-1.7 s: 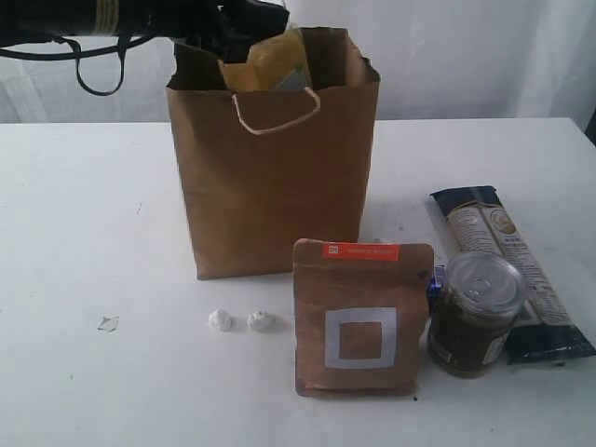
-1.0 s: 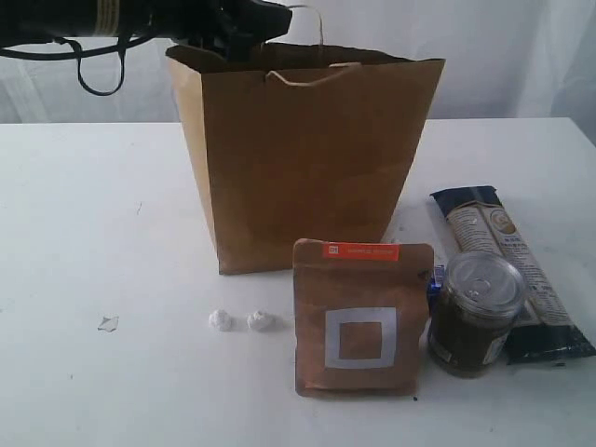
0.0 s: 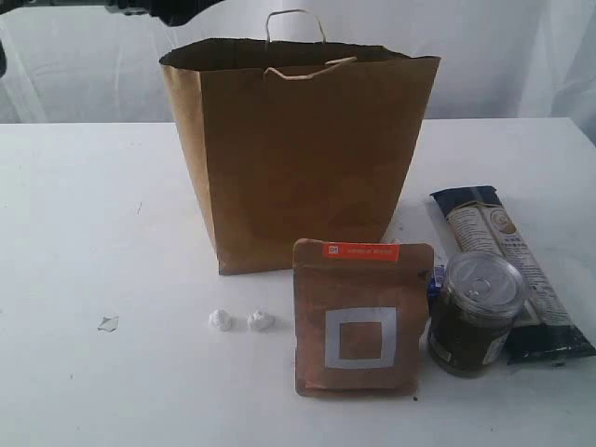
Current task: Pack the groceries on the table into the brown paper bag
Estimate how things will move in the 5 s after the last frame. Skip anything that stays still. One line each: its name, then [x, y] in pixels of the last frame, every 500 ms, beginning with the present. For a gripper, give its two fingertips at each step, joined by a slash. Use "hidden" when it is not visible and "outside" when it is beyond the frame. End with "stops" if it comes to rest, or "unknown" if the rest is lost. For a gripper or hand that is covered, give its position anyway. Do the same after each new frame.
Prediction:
robot's left gripper: outside outside [75, 128]/[93, 128] [84, 184]/[126, 186] [158, 285]/[201, 295] [197, 281]/[247, 289] [202, 295]/[258, 296] [200, 297]/[257, 297] [204, 307]/[253, 307] [215, 310]/[260, 313] [217, 314]/[264, 320]

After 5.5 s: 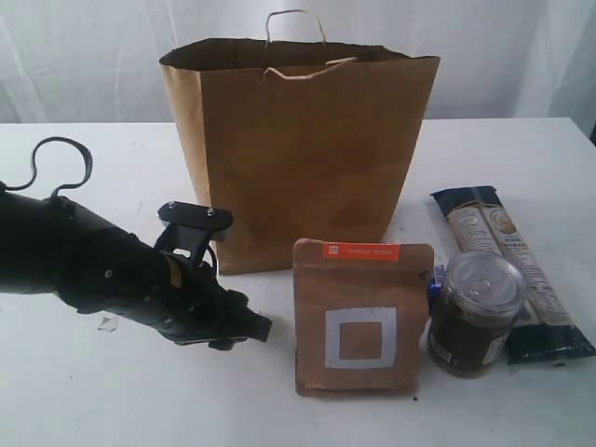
small white wrapped candy: hidden hidden hidden [182, 222] [167, 124] [179, 13] [232, 19] [234, 23] hidden hidden hidden
robot's left gripper: [213, 322]/[260, 329] [203, 304]/[254, 312] [200, 325]/[248, 331] [205, 289]/[215, 291] [144, 123]/[155, 126] [186, 2]/[196, 4] [230, 24]/[239, 26] [232, 28]/[241, 31] [213, 23]/[259, 36] [212, 18]/[265, 33] outside/[217, 15]

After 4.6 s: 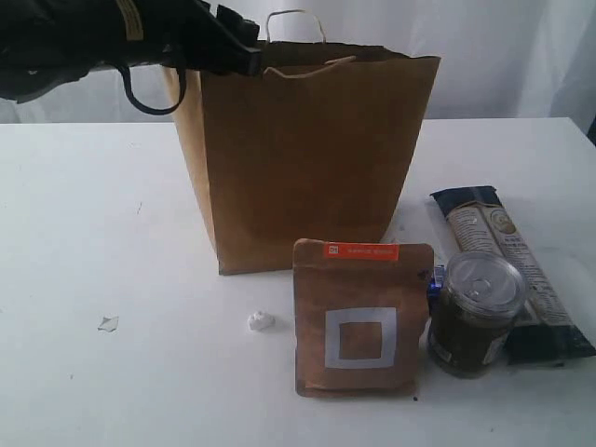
small white wrapped candy: [261, 321] [261, 321] [261, 321] [261, 321] [261, 321] hidden hidden hidden hidden [212, 14] [236, 24]
robot's left gripper: [211, 12]/[265, 27] [138, 2]/[200, 21] [94, 138]/[152, 148] [194, 264]/[250, 276] [246, 288]/[299, 299] [244, 317]/[296, 329] [263, 320]/[272, 322] [238, 241]/[247, 242] [191, 96]/[201, 98] outside/[227, 2] [238, 20]/[246, 22]

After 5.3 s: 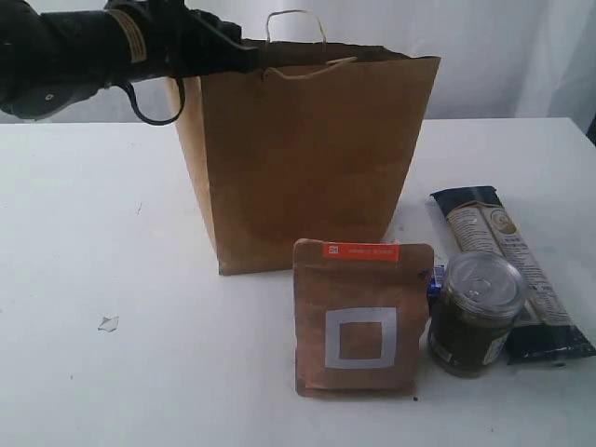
robot's left gripper: [229, 31]/[249, 33] [218, 15]/[245, 16] outside outside outside outside outside outside outside outside outside

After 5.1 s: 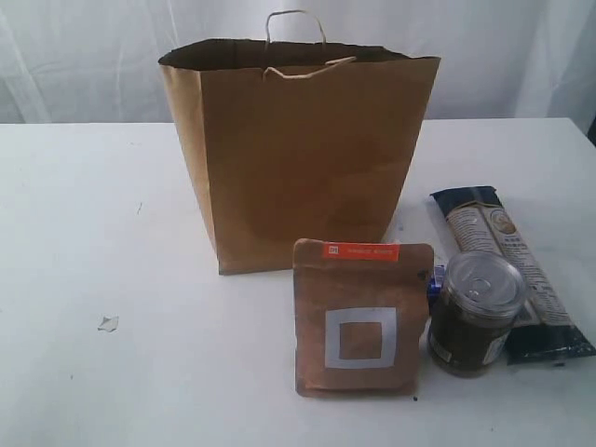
robot's right gripper: outside outside outside [514, 244]/[594, 221] [470, 285]/[567, 263] [453, 297]/[544, 279] [439, 307]/[525, 289] [430, 319]/[513, 301] [434, 316]/[519, 302] [428, 321]/[512, 311] [429, 327]/[497, 317]

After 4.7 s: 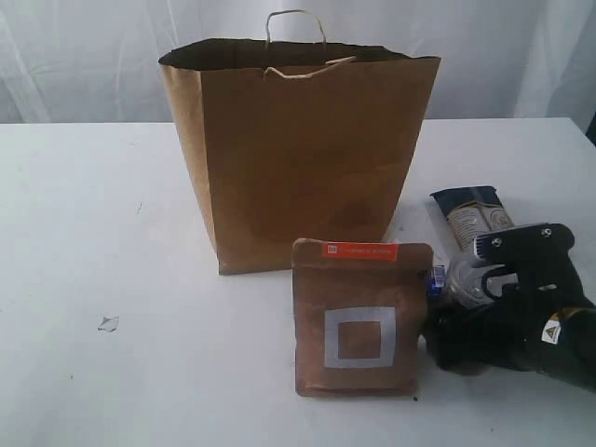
dark jar with clear lid: [476, 313] [469, 304] [467, 296] [487, 265] [488, 111] [444, 9] [396, 2] [357, 13] [354, 43] [354, 50] [354, 51]
robot's right gripper: [423, 327]/[506, 314] [427, 313]/[494, 303] [423, 299]/[489, 287] [439, 291]/[506, 280] [462, 54]/[548, 38] outside outside outside [320, 32]/[381, 17] [322, 53]/[381, 35] [322, 56]/[381, 37]

